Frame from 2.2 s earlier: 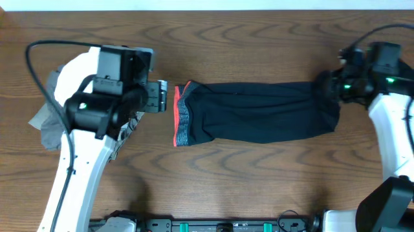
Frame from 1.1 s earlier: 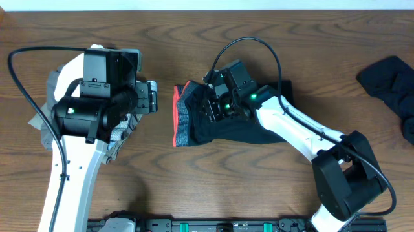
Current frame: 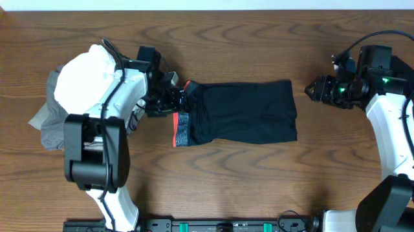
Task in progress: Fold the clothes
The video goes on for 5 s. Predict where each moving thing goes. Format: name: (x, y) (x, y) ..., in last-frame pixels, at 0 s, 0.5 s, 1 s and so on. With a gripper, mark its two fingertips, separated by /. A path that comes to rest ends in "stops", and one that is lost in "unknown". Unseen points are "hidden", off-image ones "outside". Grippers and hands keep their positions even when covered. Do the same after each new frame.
black leggings with red waistband: (235, 112) (237, 112) (242, 113) (217, 113) (213, 116) (206, 116) (204, 116) (215, 116) (246, 115) (261, 114) (265, 112)
robot's left gripper: (168, 115)/(189, 112) (176, 117)/(195, 116) (190, 124)/(191, 124) (169, 96)/(169, 96) (184, 98)/(185, 99) (138, 96)/(162, 98) (130, 96)/(154, 97) (129, 99)/(154, 100) (152, 98)/(177, 96) (194, 127)/(216, 123) (212, 122)/(233, 115)
robot's right gripper: (306, 90)/(320, 94) (306, 91)/(319, 95) (306, 93)/(317, 97) (306, 94)/(317, 98) (305, 94)/(316, 97) (303, 96)/(316, 100) (266, 106)/(268, 106) (248, 118)/(248, 118) (305, 115)/(305, 115) stops

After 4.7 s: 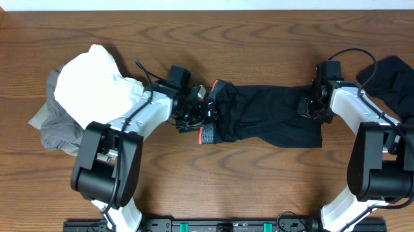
black leggings with red waistband: (261, 114) (267, 111) (253, 111) (229, 114) (224, 120) (226, 122) (227, 123) (224, 124) (226, 121) (232, 108) (232, 107)
robot's left gripper: (200, 127)/(222, 122) (219, 118)/(231, 114) (203, 120)/(203, 120) (193, 99)/(194, 99) (219, 110)/(219, 111) (239, 124)/(248, 129) (214, 108)/(240, 121) (195, 103)/(217, 114) (205, 95)/(205, 95) (217, 59)/(219, 59) (212, 70)/(223, 73)
robot's right gripper: (305, 115)/(306, 115) (304, 115)/(305, 115) (301, 117)/(302, 117) (285, 110)/(295, 112) (289, 105)/(300, 107) (293, 106)/(304, 109) (292, 107)/(304, 110) (265, 109)/(278, 108) (262, 110)/(274, 110) (246, 115)/(257, 111) (257, 116)/(270, 115)

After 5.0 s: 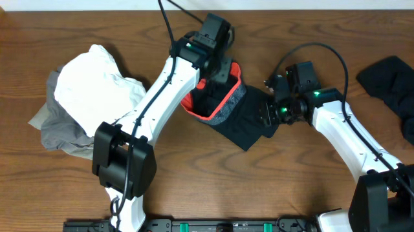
black leggings with red waistband: (232, 107) (232, 108) (233, 108) (235, 108) (237, 109) (240, 111) (245, 113) (251, 115) (262, 115) stops
robot's left gripper: (212, 70)/(223, 73) (212, 102)/(227, 112) (219, 108)/(226, 113) (175, 89)/(176, 89) (144, 88)/(164, 92) (154, 90)/(178, 94) (174, 89)/(198, 92) (174, 97)/(197, 100) (169, 100)/(196, 104) (169, 103)/(195, 107) (168, 103)/(196, 107)
robot's right gripper: (257, 116)/(270, 115) (264, 121)/(268, 122) (264, 122)/(268, 123) (284, 124)/(288, 125) (314, 118)/(321, 119) (297, 100)/(308, 103) (248, 113)/(259, 113) (278, 128)/(289, 130) (278, 120)/(278, 120) (280, 113)/(301, 115) (282, 124)/(282, 124)

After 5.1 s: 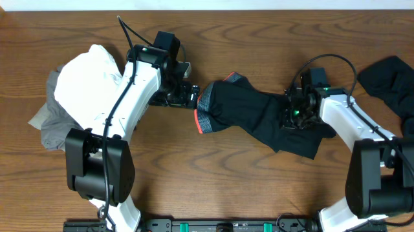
black leggings with red waistband: (264, 115) (283, 118) (304, 126) (305, 130) (303, 130) (297, 132) (289, 135) (284, 138) (280, 140) (280, 140) (258, 112)
robot's left gripper: (168, 103)/(196, 107) (168, 103)/(196, 107) (168, 102)/(196, 106) (195, 72)/(220, 82) (217, 87)/(218, 88) (198, 104)/(199, 104) (194, 151)/(195, 151) (180, 141)/(197, 149) (203, 112)/(224, 125) (218, 119)/(218, 119) (194, 72)/(195, 72)
robot's right gripper: (281, 125)/(281, 125) (403, 79)/(403, 79) (403, 84)/outside (348, 81)/(363, 88) (342, 84)/(355, 90) (343, 84)/(356, 90) (346, 88)/(362, 95) (340, 97)/(360, 107) (327, 108)/(345, 117) (326, 108)/(340, 115) (326, 107)/(340, 114)

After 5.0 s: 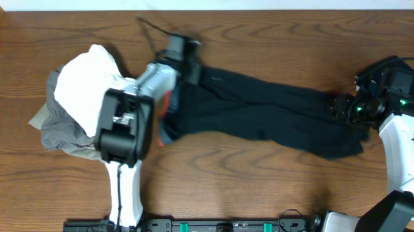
black leggings with red waistband: (257, 110) (239, 101) (239, 101) (239, 101) (245, 103) (253, 107) (253, 111) (252, 116) (252, 120) stops
robot's left gripper: (190, 70)/(191, 70) (176, 69)/(183, 69) (165, 92)/(176, 93) (162, 106)/(165, 106) (161, 117)/(161, 117) (154, 124)/(163, 125) (155, 137)/(163, 137) (152, 134)/(153, 134) (142, 144)/(151, 144) (143, 129)/(162, 129) (153, 151)/(154, 151)
robot's right gripper: (325, 106)/(339, 113) (308, 100)/(327, 109) (330, 104)/(351, 117) (332, 111)/(342, 118) (377, 119)/(377, 119) (400, 116)/outside (379, 110)/(396, 126) (376, 113)/(392, 129) (369, 119)/(385, 134) (351, 122)/(367, 138) (349, 119)/(363, 134)

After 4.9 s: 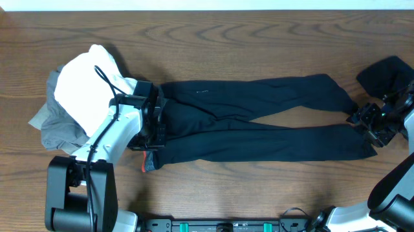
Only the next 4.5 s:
robot's left gripper: (153, 149)/(154, 149) (163, 158)/(164, 158) (189, 164)/(190, 164) (169, 171)/(184, 172) (174, 179)/(184, 179) (184, 179)/(194, 179) (183, 188)/(184, 188) (150, 169)/(152, 168) (168, 180)/(186, 177) (180, 190)/(187, 188)
robot's right gripper: (349, 119)/(363, 135) (349, 119)/(363, 134) (349, 119)/(363, 133) (349, 118)/(364, 134) (349, 118)/(364, 134) (349, 119)/(363, 134) (349, 119)/(363, 134) (355, 123)/(372, 139) (360, 126)/(376, 142) (359, 126)/(375, 142)

